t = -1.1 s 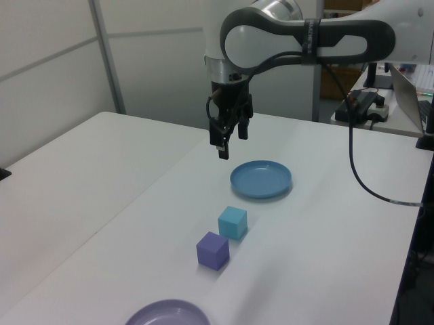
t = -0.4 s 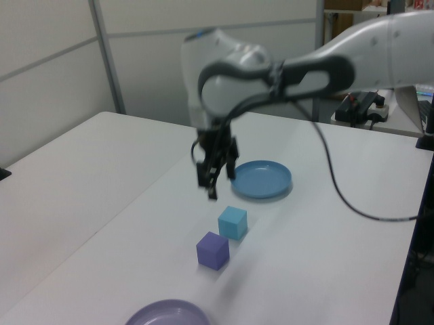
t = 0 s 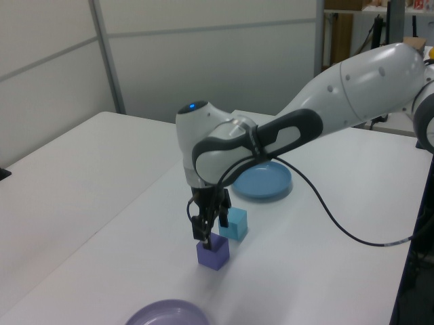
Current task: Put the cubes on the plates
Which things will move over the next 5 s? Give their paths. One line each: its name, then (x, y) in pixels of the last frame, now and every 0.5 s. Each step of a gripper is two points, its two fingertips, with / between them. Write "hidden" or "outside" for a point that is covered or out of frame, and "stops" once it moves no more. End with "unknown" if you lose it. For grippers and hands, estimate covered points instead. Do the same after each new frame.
purple cube: (213, 251) (214, 251) (214, 247) (195, 259) (170, 310) (165, 321) stops
gripper: (224, 226)/(209, 246) (228, 235)/(213, 257) (225, 239)/(213, 255) (207, 243)/(196, 259) (181, 298)/(170, 320) (175, 304)/outside (178, 261)/(161, 295) (231, 187)/(215, 210) (242, 197)/(235, 217) (243, 203)/(234, 221) (247, 202)/(233, 219)

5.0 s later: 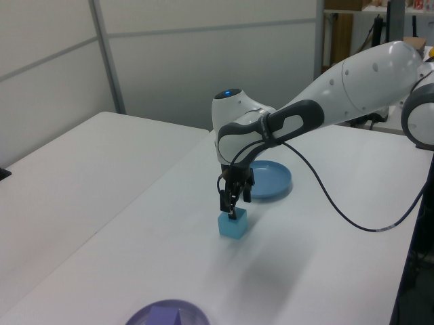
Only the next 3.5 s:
light blue cube: (233, 222) (231, 223) (230, 225) (238, 198) (255, 168) (252, 173) stops
gripper: (247, 202)/(233, 219) (243, 201)/(229, 217) (238, 217)/(223, 233) (244, 190)/(232, 200) (262, 166)/(252, 175) (259, 166)/(250, 176) (254, 148)/(240, 162) (240, 143)/(218, 161)

